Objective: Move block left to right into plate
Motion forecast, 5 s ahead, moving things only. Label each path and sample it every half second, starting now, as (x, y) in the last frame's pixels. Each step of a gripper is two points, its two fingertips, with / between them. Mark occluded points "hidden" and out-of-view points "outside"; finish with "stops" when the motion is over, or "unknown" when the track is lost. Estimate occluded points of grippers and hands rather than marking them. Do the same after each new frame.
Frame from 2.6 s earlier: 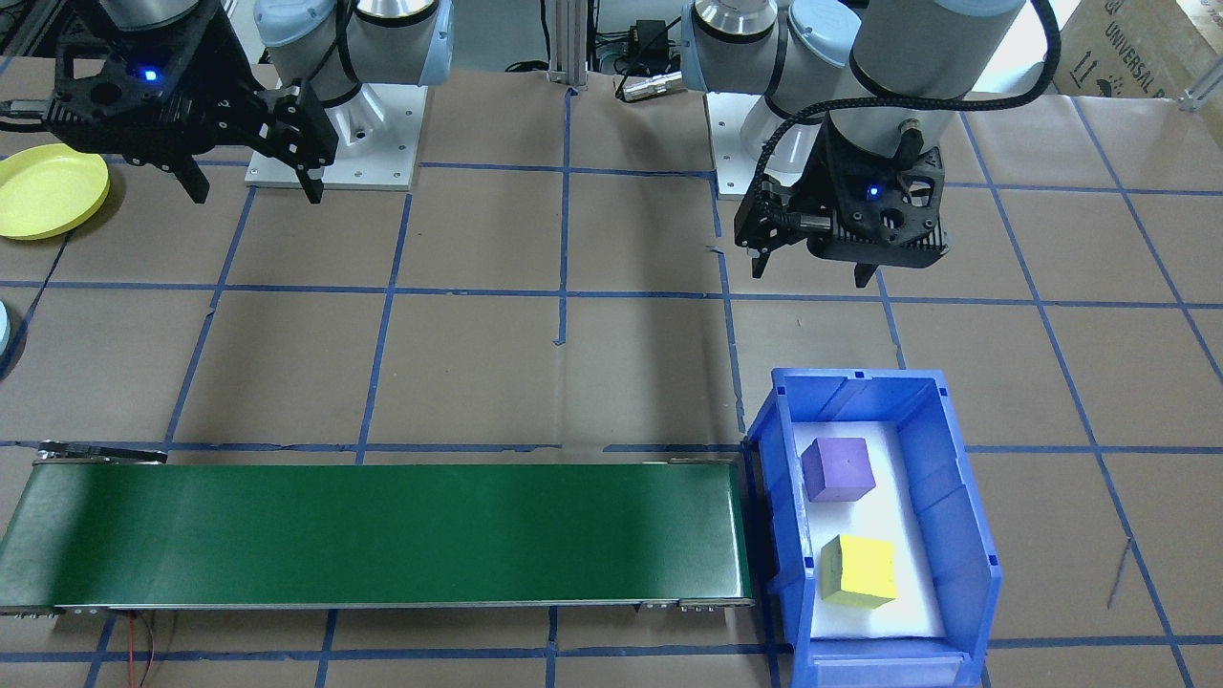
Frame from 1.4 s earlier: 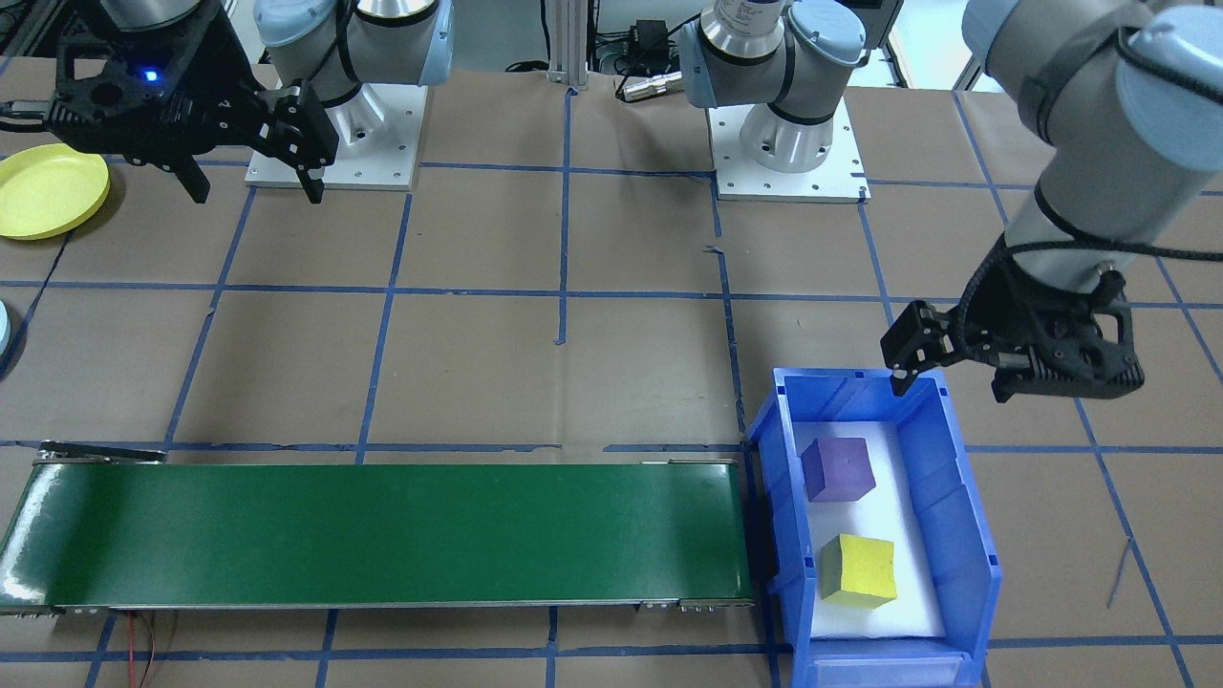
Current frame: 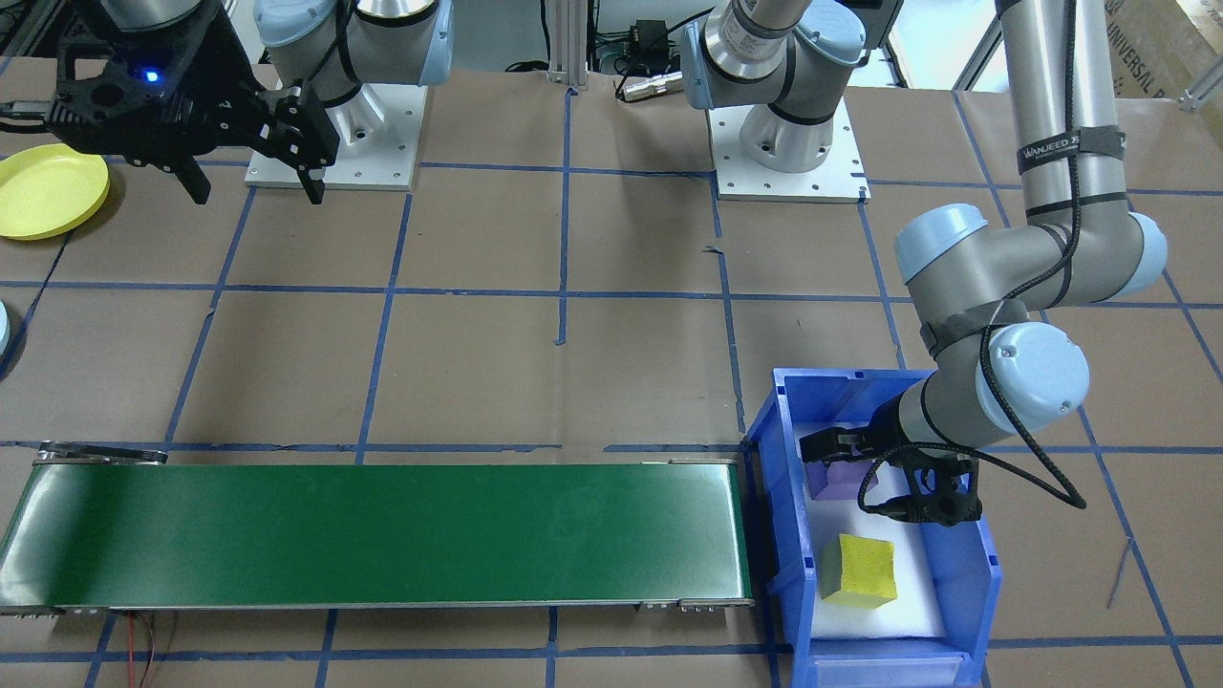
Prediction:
purple block: (837, 468) (837, 468) (837, 468) (837, 468) (807, 464) (773, 459) (739, 454) (697, 472) (654, 497) (627, 497) (600, 497)
left gripper: (201, 203)/(317, 203) (201, 203)/(317, 203) (201, 203)/(317, 203) (201, 203)/(317, 203) (201, 203)/(317, 203) (201, 203)/(316, 203) (201, 203)/(315, 203) (200, 203)/(315, 203) (197, 203)/(314, 203) (164, 210)/(279, 211) (130, 216)/(245, 219)
right gripper: (810, 462)/(871, 480) (811, 464)/(871, 480) (813, 465)/(871, 480) (814, 466)/(871, 480) (782, 458)/(842, 466) (745, 448)/(809, 451) (709, 438)/(776, 436) (666, 461)/(733, 461) (627, 494)/(692, 500) (715, 516)/(789, 526) (803, 537)/(885, 552)

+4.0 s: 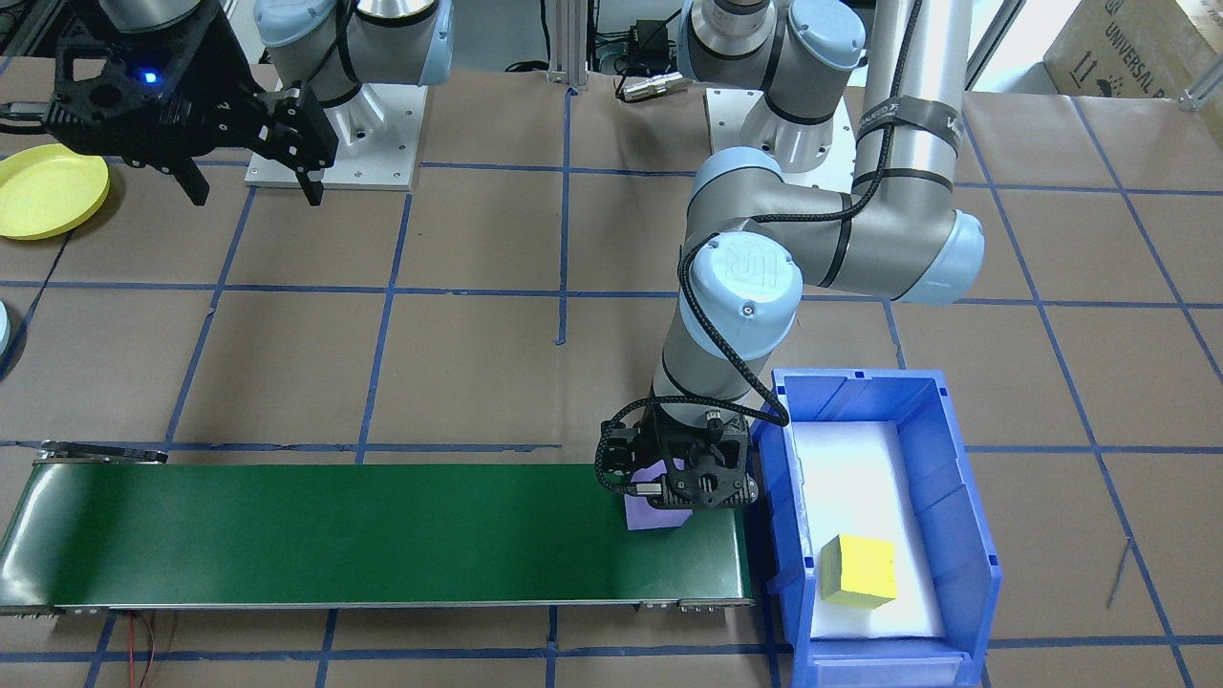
purple block: (655, 497) (629, 497) (602, 497) (573, 497) (542, 498) (511, 499) (479, 499) (446, 499) (415, 499) (383, 499) (350, 500)
yellow block: (858, 571) (858, 571) (858, 571) (858, 571) (858, 571) (858, 571) (832, 553) (789, 522) (738, 509) (683, 507) (651, 507)
left gripper: (199, 203)/(315, 203) (165, 209)/(281, 211) (131, 216)/(246, 219) (98, 262)/(203, 261) (63, 356)/(149, 345) (29, 450)/(94, 429) (22, 487)/(82, 465) (32, 487)/(99, 469) (36, 487)/(106, 470) stops
right gripper: (623, 493)/(688, 499) (711, 515)/(784, 525) (799, 536)/(881, 551) (845, 551)/(928, 568) (836, 556)/(913, 572) (827, 562)/(898, 577) (801, 543)/(870, 552) (764, 510)/(834, 508) (714, 499)/(781, 499) (657, 502)/(719, 513) (688, 423)/(765, 427)

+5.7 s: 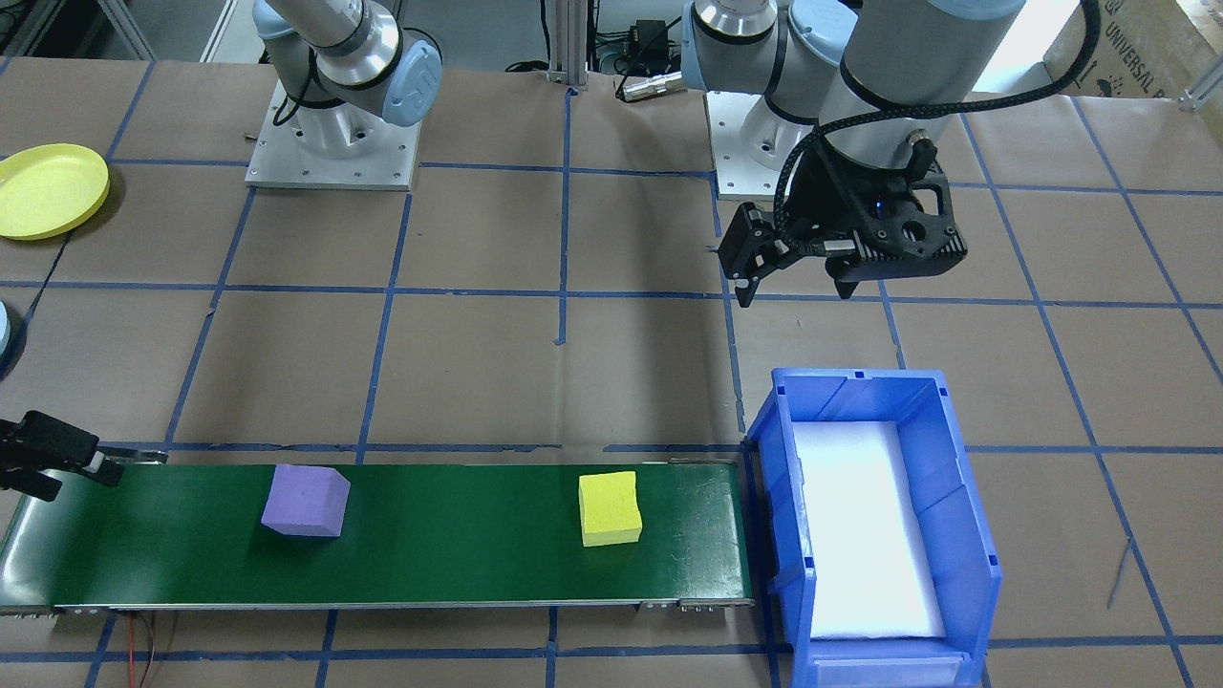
purple block: (306, 501) (274, 501) (241, 501) (208, 501) (174, 501) (138, 502) (103, 502) (53, 472) (2, 432) hidden hidden
yellow block: (610, 508) (578, 508) (546, 509) (515, 510) (483, 510) (450, 510) (417, 510) (385, 510) (352, 510) (319, 510) (287, 510)
left gripper: (53, 495)/(117, 480) (55, 497)/(118, 480) (50, 501)/(114, 486) (44, 506)/(109, 494) (50, 504)/(112, 499) (63, 496)/(120, 502) (77, 487)/(128, 506) outside outside outside outside
right gripper: (743, 304)/(845, 296) (743, 300)/(845, 293) (742, 300)/(843, 293) (740, 300)/(841, 294) (742, 300)/(843, 294) (745, 299)/(846, 293) (748, 298)/(850, 293) (758, 293)/(856, 291) (770, 287)/(864, 288) (768, 283)/(865, 280) (765, 280)/(864, 274)

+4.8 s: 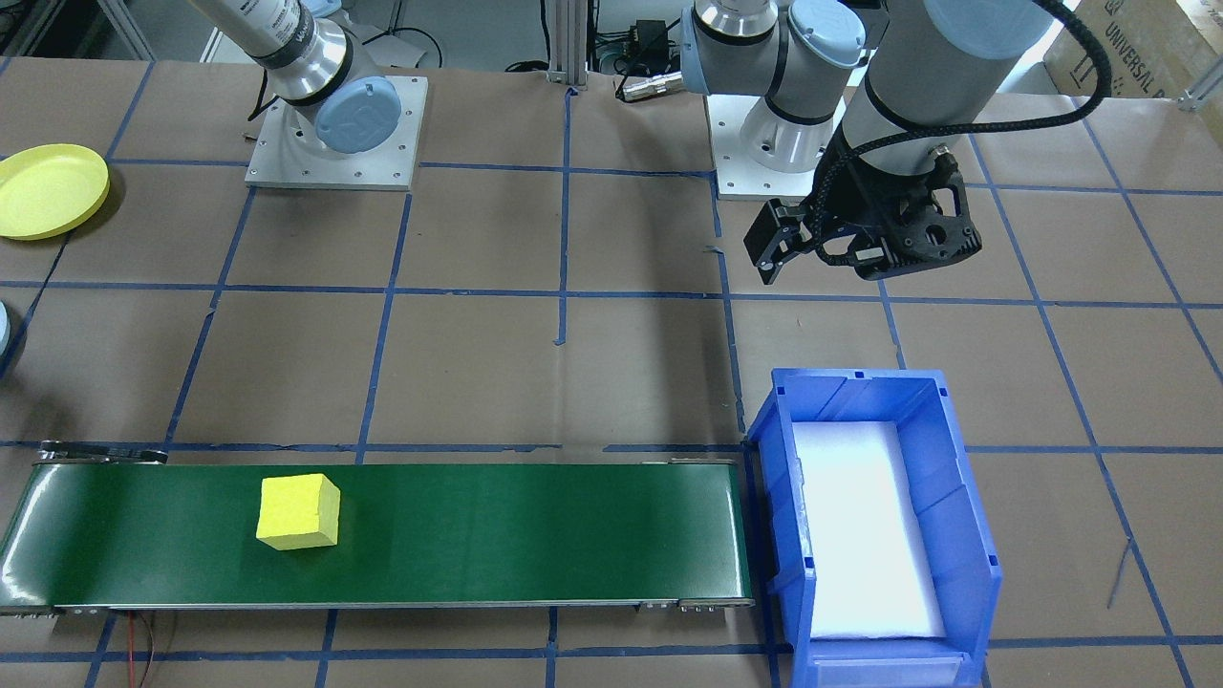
yellow block: (298, 510) (266, 510) (234, 510) (202, 510) (169, 510) (136, 511) (99, 494) (49, 436) (2, 376) (3, 274) (16, 224)
left gripper: outside outside outside outside outside (81, 515)/(149, 508) (99, 503)/(157, 514) outside outside (0, 248)/(8, 231) (2, 235)/(16, 220)

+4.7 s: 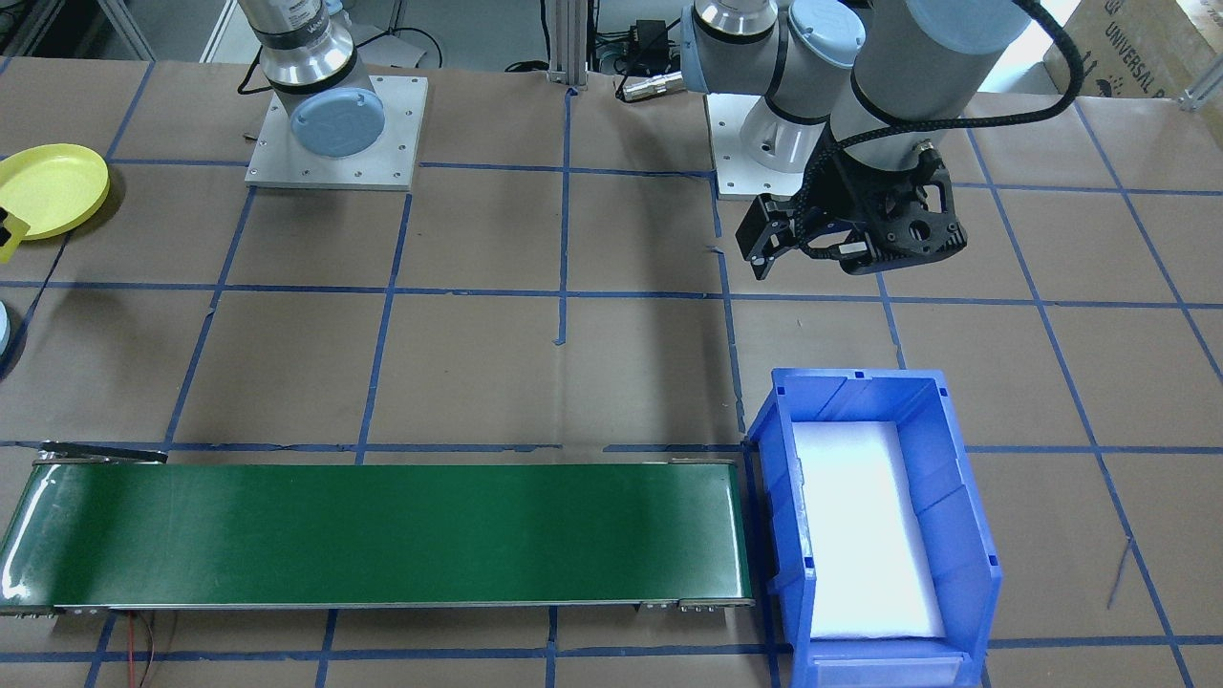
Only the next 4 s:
yellow block: (4, 235) (24, 218) (44, 200) (61, 185) stops
left gripper: (0, 248)/(8, 231) (3, 227)/(20, 213) (5, 205)/(33, 195) (14, 188)/(54, 181) (50, 196)/(118, 190) (87, 203)/(183, 198) (125, 211)/(247, 207) (191, 231)/(306, 232) (235, 245)/(346, 248)

